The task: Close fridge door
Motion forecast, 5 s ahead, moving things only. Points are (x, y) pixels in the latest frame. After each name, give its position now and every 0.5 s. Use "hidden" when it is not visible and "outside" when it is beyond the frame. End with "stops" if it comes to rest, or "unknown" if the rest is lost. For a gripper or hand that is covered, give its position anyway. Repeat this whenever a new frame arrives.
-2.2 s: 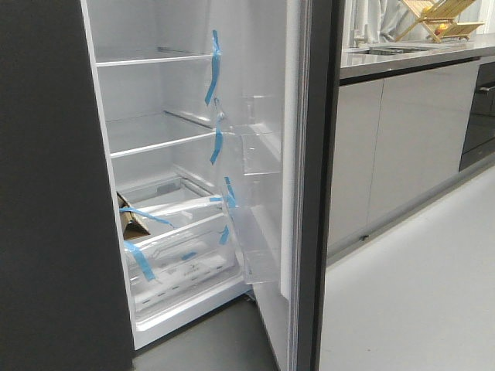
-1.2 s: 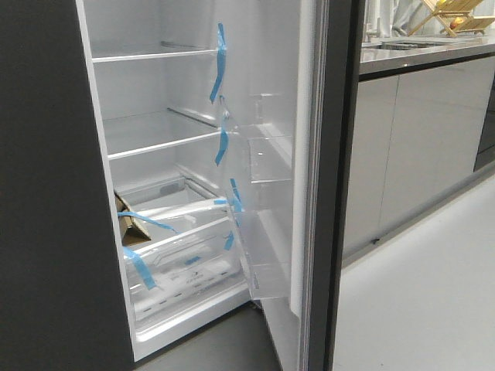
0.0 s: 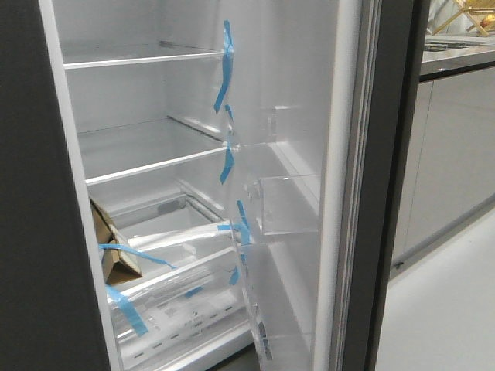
dark grey fridge door: (326, 179) (344, 181) (362, 182) (367, 184) stops

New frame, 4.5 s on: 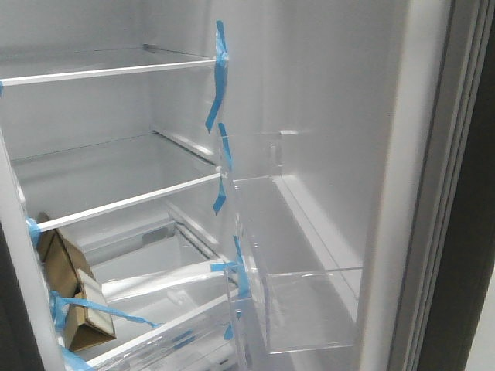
dark grey fridge door: (367, 184) (367, 184) (367, 184) (368, 184) (368, 184) (368, 184) (368, 184) (367, 184) (356, 184) (301, 184) (236, 184)

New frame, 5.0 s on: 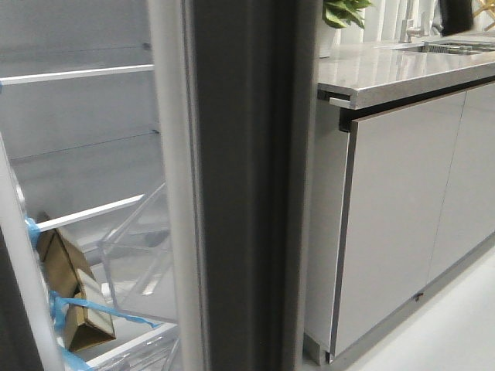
dark grey fridge door: (232, 184) (207, 183) (190, 182) (172, 182) (165, 182) (154, 182) (141, 183) (136, 183) (132, 184) (133, 184) (137, 184)

